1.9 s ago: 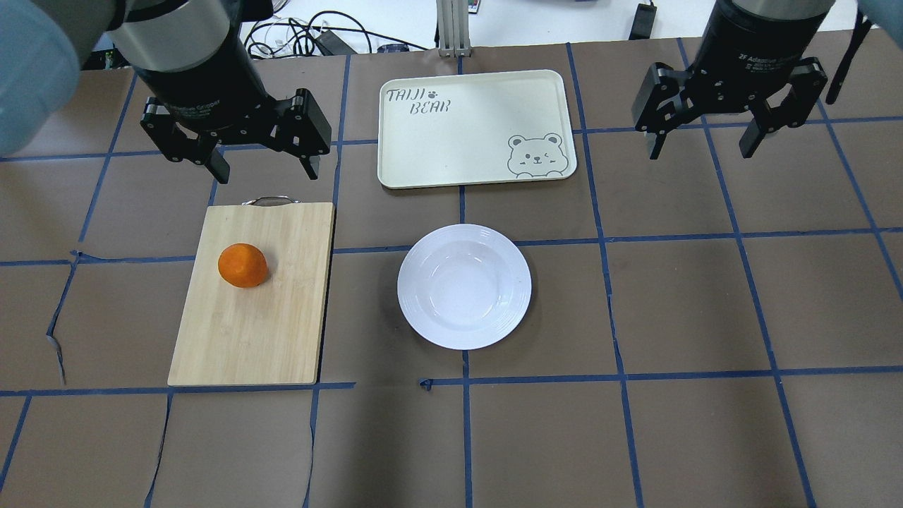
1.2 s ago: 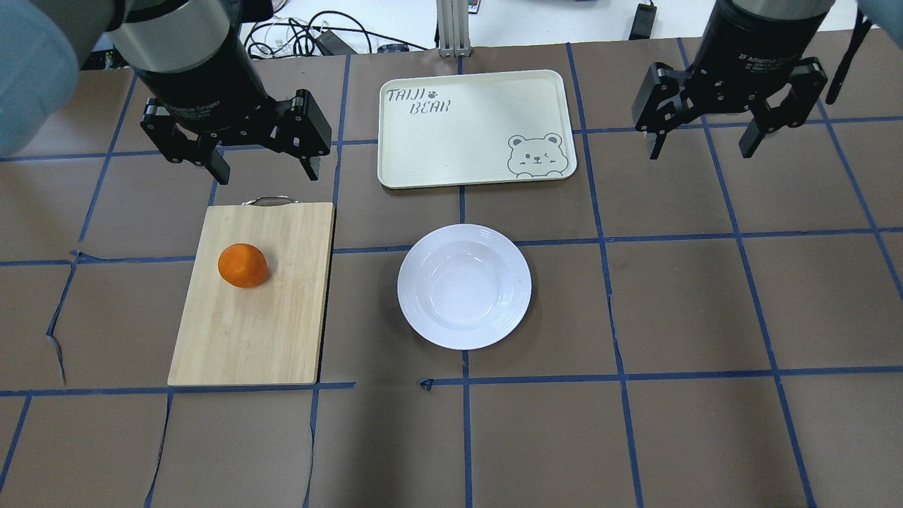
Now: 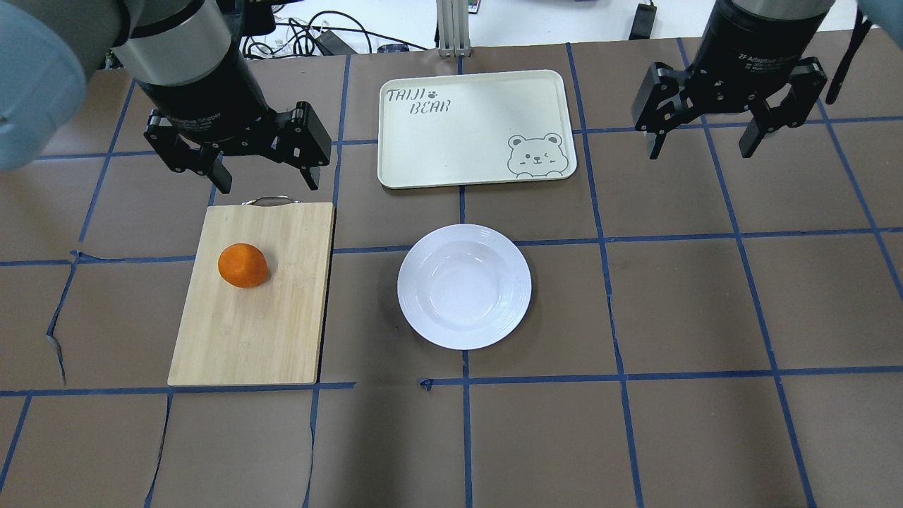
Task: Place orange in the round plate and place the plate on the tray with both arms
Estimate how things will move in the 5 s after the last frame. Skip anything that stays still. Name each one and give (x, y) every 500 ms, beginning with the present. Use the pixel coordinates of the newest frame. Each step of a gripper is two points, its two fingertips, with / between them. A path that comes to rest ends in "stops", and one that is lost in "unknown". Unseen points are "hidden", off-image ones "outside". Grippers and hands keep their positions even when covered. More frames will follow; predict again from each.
orange: (243, 265) (243, 265) (243, 265) (243, 265) (246, 263) (305, 249) (403, 264) (454, 288) (464, 299) stops
robot's left gripper: (227, 187)/(307, 183) (206, 199)/(281, 194) (200, 238)/(256, 233) (214, 272)/(263, 265) (233, 270)/(269, 265) (281, 251)/(317, 248) (389, 261)/(429, 252) (441, 299)/(481, 289) (433, 270)/(485, 258) (388, 221)/(453, 203) (322, 228)/(402, 215)
robot's right gripper: (654, 153)/(739, 153) (654, 154)/(739, 153) (654, 154)/(739, 153) (654, 153)/(739, 153) (654, 154)/(738, 154) (654, 155)/(739, 154) (656, 154)/(741, 154) (658, 152)/(743, 153) (666, 157)/(750, 158) (635, 178)/(703, 184) (574, 208)/(626, 218)

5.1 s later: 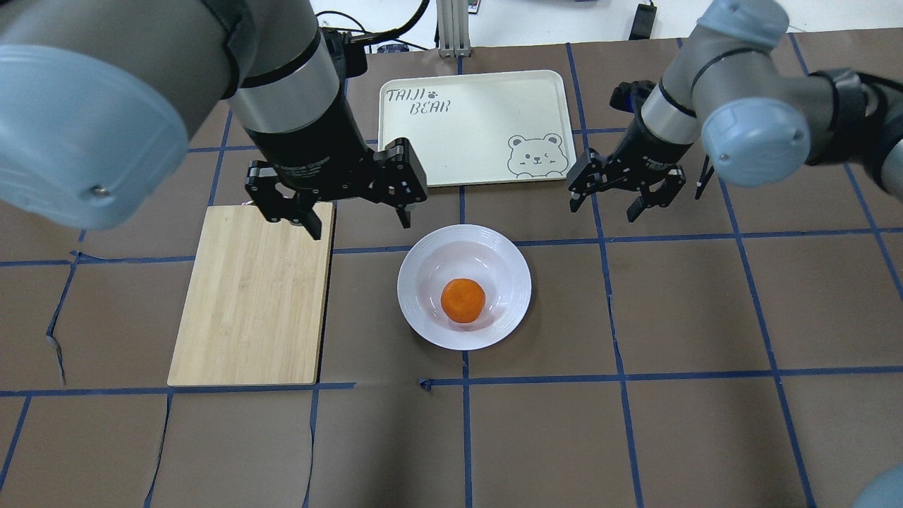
orange: (463, 299) (463, 299) (463, 299) (463, 299) (463, 299) (462, 298) (459, 287) (455, 272) (447, 248) (450, 222) (464, 173)
white round plate: (464, 286) (464, 286) (464, 286) (464, 286) (464, 286) (463, 285) (462, 275) (460, 261) (453, 238) (455, 210) (470, 163)
robot's left gripper: (300, 224)/(381, 216) (219, 175)/(297, 165) (210, 168)/(287, 159) stops
robot's right gripper: (566, 217)/(616, 227) (527, 242)/(569, 252) (499, 258)/(539, 263) (485, 268)/(517, 270) (484, 275)/(513, 277) (492, 276)/(503, 277) (495, 270)/(499, 270) (494, 252)/(498, 252) (489, 232)/(492, 232) (493, 195)/(496, 196) (506, 159)/(509, 160)

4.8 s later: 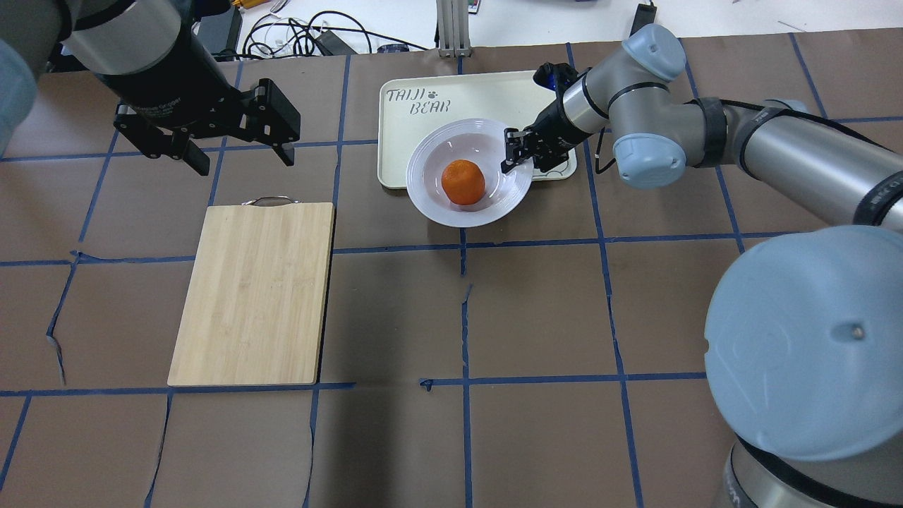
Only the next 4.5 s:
orange: (463, 182) (465, 159) (463, 149) (464, 133) stops
white round plate: (470, 172) (471, 148) (470, 139) (471, 123) stops
robot's right gripper: (503, 169)/(506, 170) (503, 145)/(506, 146) (501, 135)/(504, 136) (503, 121)/(505, 122) (501, 110)/(518, 117) (518, 84)/(561, 99) (566, 105)/(621, 114) (599, 167)/(664, 172) (633, 180)/(709, 181) (646, 167)/(727, 167)

